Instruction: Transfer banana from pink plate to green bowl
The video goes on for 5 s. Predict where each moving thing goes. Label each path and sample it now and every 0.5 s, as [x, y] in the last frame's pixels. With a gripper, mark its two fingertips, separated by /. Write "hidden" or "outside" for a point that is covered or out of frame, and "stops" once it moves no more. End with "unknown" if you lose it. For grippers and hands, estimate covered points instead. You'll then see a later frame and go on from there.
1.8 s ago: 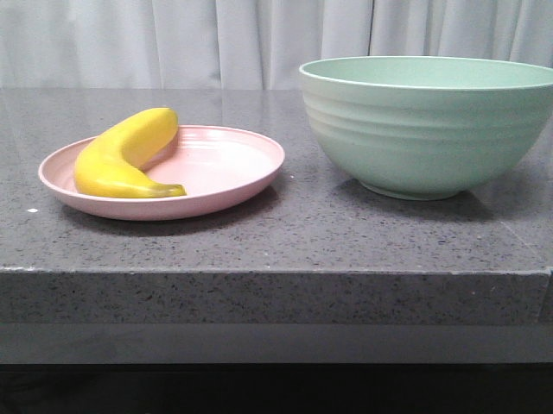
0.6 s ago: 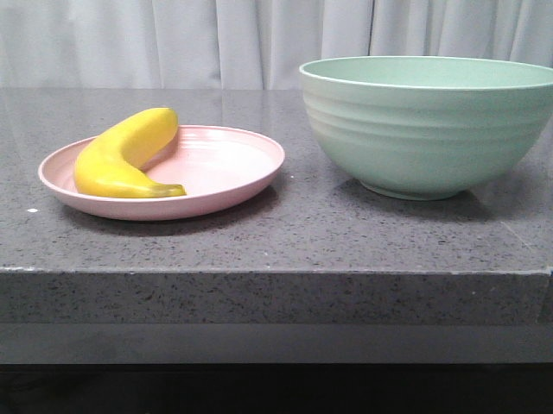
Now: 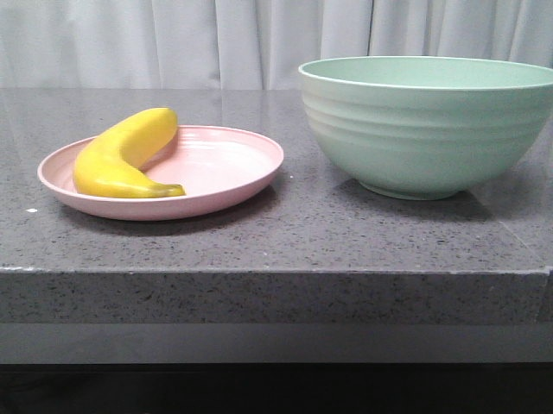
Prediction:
yellow banana: [123, 153] [123, 153] [123, 153] [123, 153] [123, 153] [130, 152] [151, 92] [193, 4] [230, 1] stops
robot's left gripper: outside outside outside outside/[69, 73] [85, 150]/[146, 154] [96, 173]/[145, 177] [134, 125]/[164, 126] outside outside stops

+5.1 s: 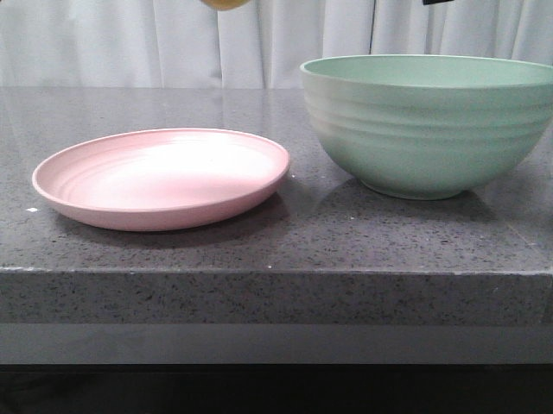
yellow banana: [226, 2] [410, 9] [399, 85] [395, 89] [391, 93] [386, 97] stops
robot's right gripper: outside outside [381, 17]/[408, 25] outside/[415, 2] outside outside outside outside outside outside outside

